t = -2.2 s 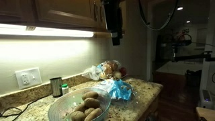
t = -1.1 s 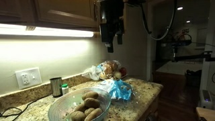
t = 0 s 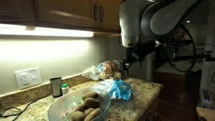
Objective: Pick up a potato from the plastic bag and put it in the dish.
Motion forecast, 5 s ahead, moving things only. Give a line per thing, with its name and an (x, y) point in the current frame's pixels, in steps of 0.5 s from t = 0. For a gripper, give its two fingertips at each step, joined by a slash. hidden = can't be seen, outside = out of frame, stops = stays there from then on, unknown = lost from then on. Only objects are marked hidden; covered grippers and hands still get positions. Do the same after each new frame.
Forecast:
gripper: (139, 68)/(128, 74) (139, 68)/(128, 75) (140, 68)/(129, 74) (140, 71)/(129, 74) (135, 77)/(125, 78) (133, 80)/(123, 82) (133, 83)/(123, 85) (136, 83)/(126, 85) (136, 83)/(126, 85) (137, 85)/(127, 88) (136, 86)/(126, 89)

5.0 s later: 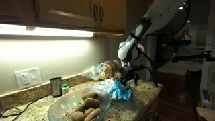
brown potato: hidden hidden hidden hidden hidden hidden hidden hidden hidden (126, 87) (124, 82)
gripper: (136, 86)/(126, 89) (136, 86)/(126, 89) (134, 87)/(125, 90) (132, 88)/(126, 90) (132, 88)/(126, 90) (132, 88)/(124, 90) (133, 88)/(124, 91) (133, 88)/(124, 91) (132, 90)/(126, 92) (130, 86)/(124, 89) (127, 79)/(121, 83)

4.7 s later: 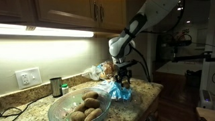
brown potato: (126, 85) (122, 80) (117, 77) (109, 76) (106, 74) (99, 71) (95, 76) (90, 83) (86, 89) (87, 94) (88, 99)
gripper: (129, 84)/(123, 86) (126, 78)/(120, 83) (120, 75)/(114, 80) (111, 74)/(104, 79) (106, 72)/(102, 78) (101, 68)/(98, 74) (92, 71)/(90, 76) (89, 80)/(88, 85) (87, 88)/(87, 93) (88, 92)/(88, 97) (88, 98)/(89, 104)

